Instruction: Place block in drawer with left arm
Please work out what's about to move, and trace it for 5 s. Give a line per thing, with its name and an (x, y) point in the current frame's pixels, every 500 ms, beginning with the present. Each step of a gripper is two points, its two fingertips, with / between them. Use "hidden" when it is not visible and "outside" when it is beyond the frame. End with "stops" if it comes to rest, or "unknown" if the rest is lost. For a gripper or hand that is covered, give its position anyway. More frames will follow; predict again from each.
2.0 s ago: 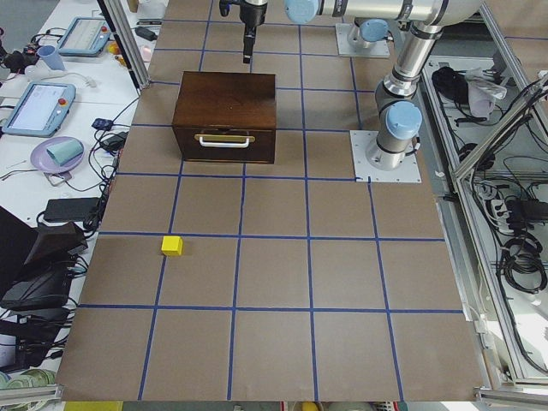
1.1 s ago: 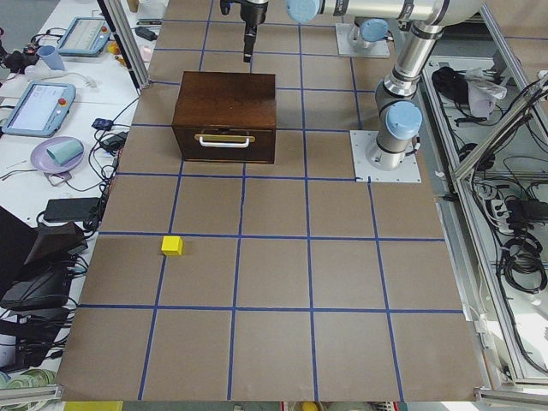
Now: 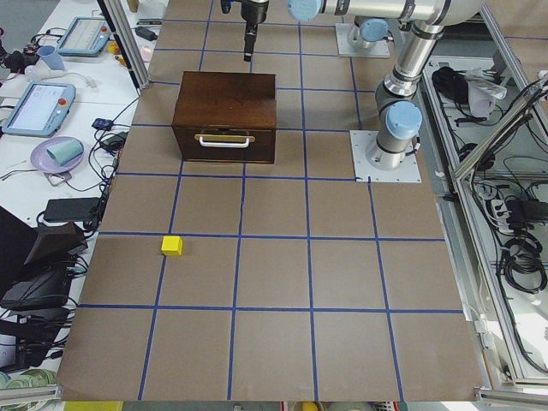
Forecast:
robot's left gripper: (247, 62)/(249, 45) (246, 64)/(247, 48) (238, 85)/(241, 67) (226, 116)/(232, 96) (219, 143)/(223, 120) (215, 160)/(219, 136) (219, 166)/(222, 142) (223, 166)/(224, 142) (225, 167)/(226, 143) stops

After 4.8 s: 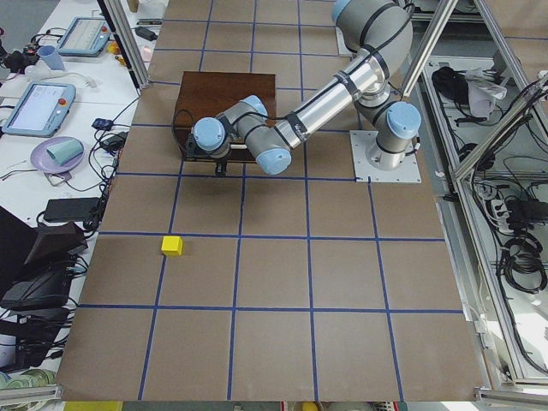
wooden drawer with white handle: (224, 138) (224, 139) (224, 141) (224, 142) (223, 144) (223, 146) (223, 148) (223, 151) stops
robot's left gripper: (225, 170)/(226, 146) (224, 173)/(226, 150) (224, 176)/(226, 153) (222, 178)/(225, 156) (224, 184)/(226, 163) (222, 186)/(225, 165) (222, 188)/(226, 166) (224, 193)/(227, 172) stops

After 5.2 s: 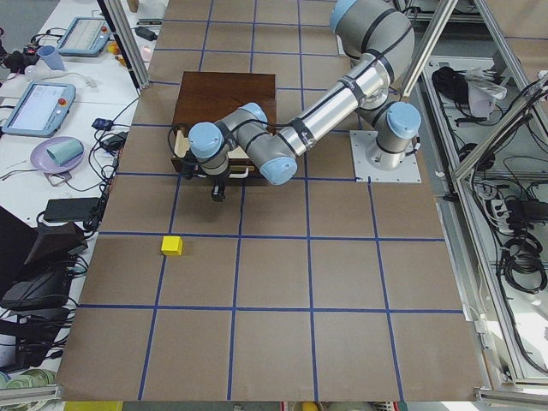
robot's left gripper: (223, 197)/(226, 176) (223, 198)/(226, 177) (223, 200)/(227, 179) (224, 203)/(228, 181) (224, 204)/(228, 181) (220, 204)/(224, 180) (212, 207)/(217, 182) (192, 223)/(197, 198) (175, 241)/(180, 216) (169, 251)/(174, 226) (167, 256)/(173, 232)

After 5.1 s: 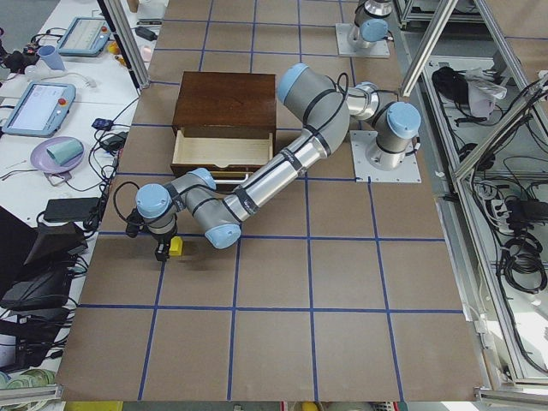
yellow block: (172, 246) (177, 230) (181, 215) (188, 197) (205, 169) (223, 140) (224, 142) (224, 147) (224, 149) stops
robot's left gripper: (167, 256)/(173, 232) (169, 252)/(173, 237) (172, 234)/(175, 220) (184, 202)/(188, 188) (202, 174)/(205, 160) (220, 147)/(222, 133) (223, 142)/(225, 129) (223, 151)/(224, 139) (222, 157)/(224, 144) (219, 157)/(223, 136) (229, 138)/(233, 116)

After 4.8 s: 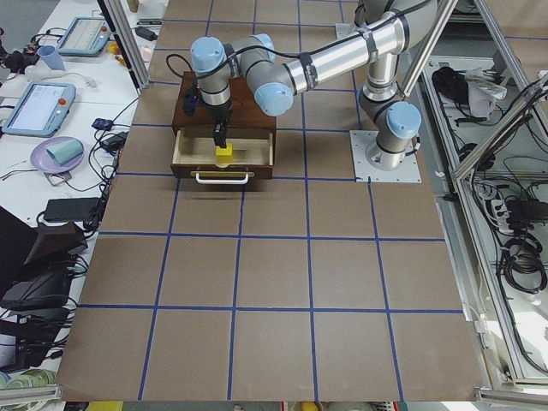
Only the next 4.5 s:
robot's left gripper: (224, 147)/(227, 126) (239, 123)/(242, 101) (255, 99)/(258, 78) (261, 78)/(263, 60) (263, 68)/(263, 51) (258, 68)/(258, 51) stops

